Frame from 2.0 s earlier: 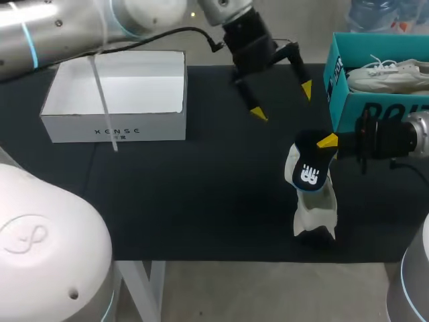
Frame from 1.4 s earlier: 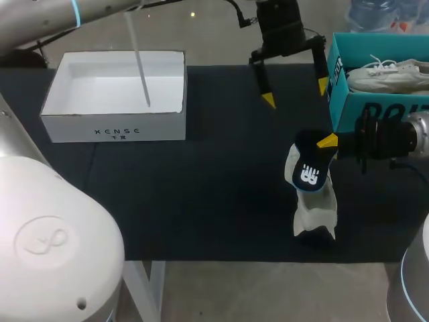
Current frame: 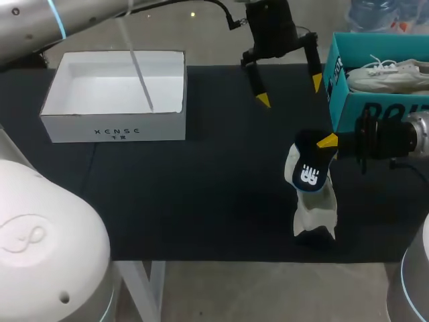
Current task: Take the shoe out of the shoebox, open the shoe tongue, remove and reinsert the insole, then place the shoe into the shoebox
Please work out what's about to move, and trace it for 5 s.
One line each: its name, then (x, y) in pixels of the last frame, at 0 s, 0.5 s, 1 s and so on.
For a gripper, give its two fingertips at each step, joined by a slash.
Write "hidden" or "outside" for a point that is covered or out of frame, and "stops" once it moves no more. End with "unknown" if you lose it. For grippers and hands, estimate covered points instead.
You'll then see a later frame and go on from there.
robot's left gripper: (312, 91)/(271, 105) (279, 101)/(242, 122) (256, 112)/(229, 142) (253, 124)/(236, 158) (272, 128)/(264, 162) (286, 139)/(282, 176) (295, 134)/(292, 173) (300, 142)/(298, 160) (307, 147)/(305, 161) (311, 153)/(310, 154) (308, 154)/(307, 156)
robot's right gripper: (319, 147)/(319, 149) (319, 147)/(319, 149) (319, 147)/(319, 149) (319, 147)/(319, 149) (319, 147)/(319, 149) (319, 147)/(319, 149) (319, 147)/(319, 149) (319, 147)/(319, 149) (319, 147)/(319, 149) (320, 147)/(319, 149) (328, 139)/(327, 161)

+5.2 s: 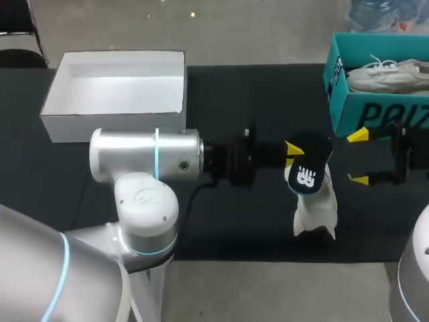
black insole with white logo: (309, 162) (294, 159) (286, 169) (281, 173) (289, 196) (298, 211) (310, 215) (318, 219) (316, 215) (314, 211) (314, 207)
robot's left gripper: (302, 155)/(302, 157) (287, 152)/(287, 154) (280, 161)/(280, 163) (276, 165)/(276, 167) (280, 184)/(280, 186) (292, 205)/(292, 207) (305, 208)/(305, 210) (312, 212)/(312, 214) (308, 209)/(308, 211) (312, 206)/(312, 207) (305, 203)/(305, 205)
robot's right gripper: (350, 143)/(350, 175) (402, 149)/(404, 175) (416, 145)/(425, 167) outside (428, 153)/outside stops

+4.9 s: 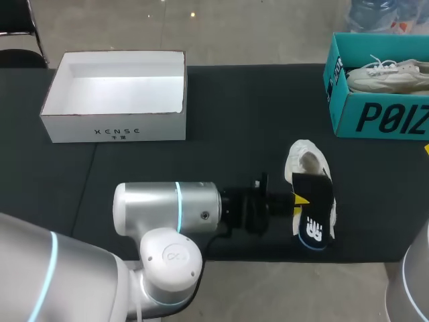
black insole with white logo: (313, 208) (319, 205) (324, 203) (328, 201) (327, 212) (320, 217) (317, 216) (317, 211) (319, 207) (319, 203) (316, 195)
robot's left gripper: (308, 205)/(308, 206) (306, 201)/(306, 202) (328, 200)/(328, 202) (325, 198)/(325, 199) (319, 207)/(319, 208) (314, 213)/(314, 215) (307, 209)/(307, 211) (311, 206)/(311, 208) (314, 204)/(314, 206) (312, 200)/(312, 202) (309, 196)/(308, 197)

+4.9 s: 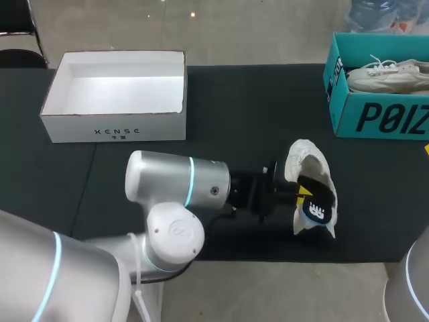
robot's left gripper: (310, 197)/(309, 198) (308, 195)/(307, 197) (318, 184)/(311, 204) (317, 195)/(316, 196) (313, 188)/(313, 189) (317, 186)/(316, 188) (322, 186)/(311, 205) (328, 175)/(312, 207) (323, 186)/(314, 205) (316, 193)/(307, 211) (312, 205)/(311, 206)

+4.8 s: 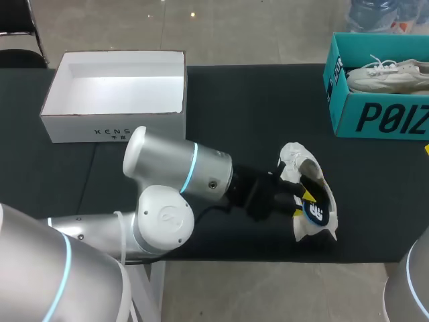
black insole with white logo: (314, 198) (316, 195) (316, 192) (316, 190) (315, 191) (316, 188) (315, 188) stops
robot's left gripper: (314, 202)/(309, 212) (314, 203)/(313, 204) (313, 200)/(312, 201) (316, 194)/(314, 199) (324, 186)/(311, 212) (319, 200)/(317, 203) (314, 194)/(313, 195) (317, 198)/(313, 203) (325, 184)/(309, 210) (314, 203)/(311, 208) (312, 205)/(311, 206)

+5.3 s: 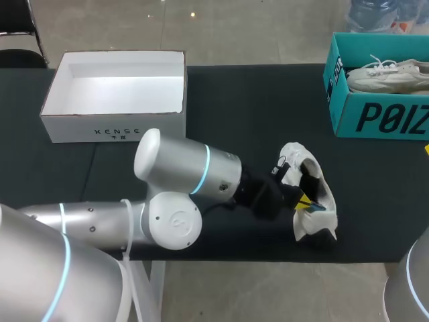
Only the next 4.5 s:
robot's left gripper: (309, 203)/(309, 204) (317, 196)/(309, 208) (319, 186)/(297, 214) (299, 191)/(289, 197) (292, 199)/(292, 199) (299, 204)/(299, 204) (305, 199)/(305, 199) (307, 209)/(307, 209) (307, 212)/(307, 212) (327, 211)/(327, 211)

